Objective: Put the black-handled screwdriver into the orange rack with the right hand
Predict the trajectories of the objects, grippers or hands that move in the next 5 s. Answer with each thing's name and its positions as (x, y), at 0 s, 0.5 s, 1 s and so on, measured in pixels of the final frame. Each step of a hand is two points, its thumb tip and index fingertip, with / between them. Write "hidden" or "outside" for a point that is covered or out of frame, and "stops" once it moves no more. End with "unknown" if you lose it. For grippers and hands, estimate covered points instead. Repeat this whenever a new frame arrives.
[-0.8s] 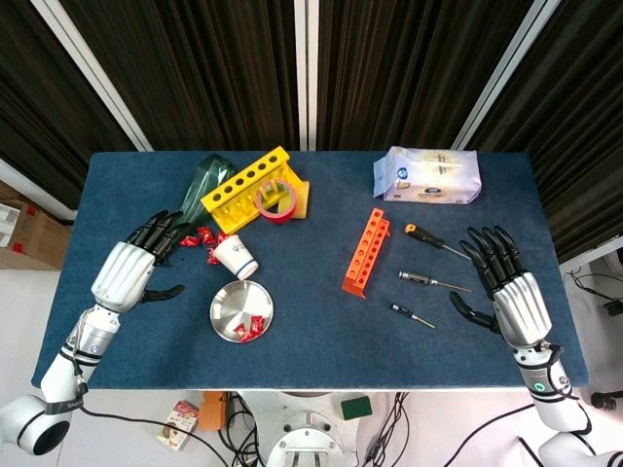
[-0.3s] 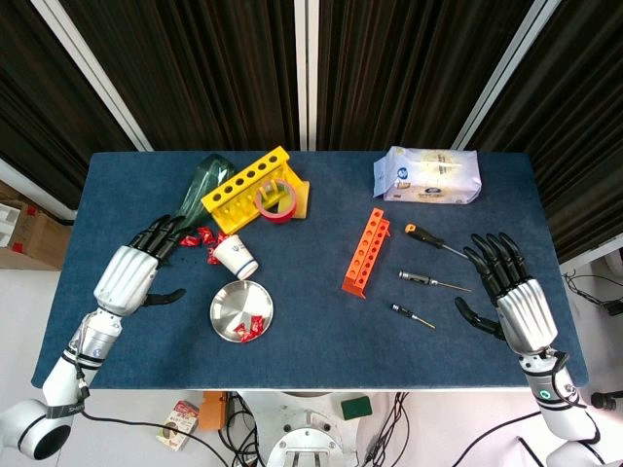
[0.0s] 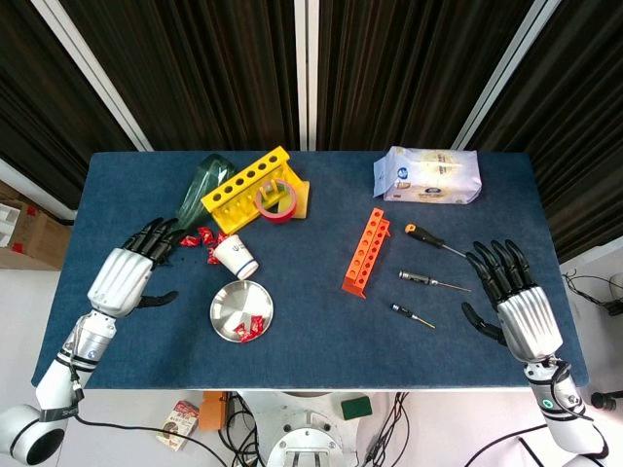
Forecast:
left robot hand: (178, 293)/(185, 232) (169, 298)/(176, 238) (161, 300)/(167, 239) (151, 298)/(157, 236) (144, 297)/(149, 234) (142, 297)/(145, 236) (139, 298)/(143, 236) stops
right robot hand: (463, 304)/(467, 254) (447, 321)/(443, 288) (432, 328)/(425, 305) (419, 325)/(413, 303) (410, 324)/(405, 303) (402, 324)/(397, 309) (399, 324)/(395, 313) (400, 326)/(395, 316) (399, 327)/(395, 318) (397, 327)/(395, 319) (398, 318)/(396, 310)

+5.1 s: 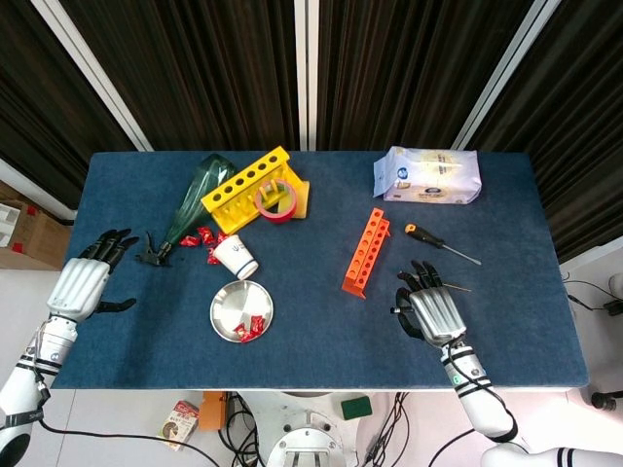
small black-handled screwdriver: (410, 311) (402, 274) (385, 240) (365, 239) (361, 241) (362, 241) (363, 243) (362, 246) stops
right robot hand: (398, 314)/(397, 306) (394, 275)/(392, 267) (381, 239)/(380, 232) (362, 238)/(361, 231) (357, 239)/(356, 232) (359, 239)/(358, 232) (361, 241)/(360, 233) (360, 244)/(359, 236) (361, 249)/(357, 229) (369, 246)/(366, 215) (409, 250)/(407, 210)

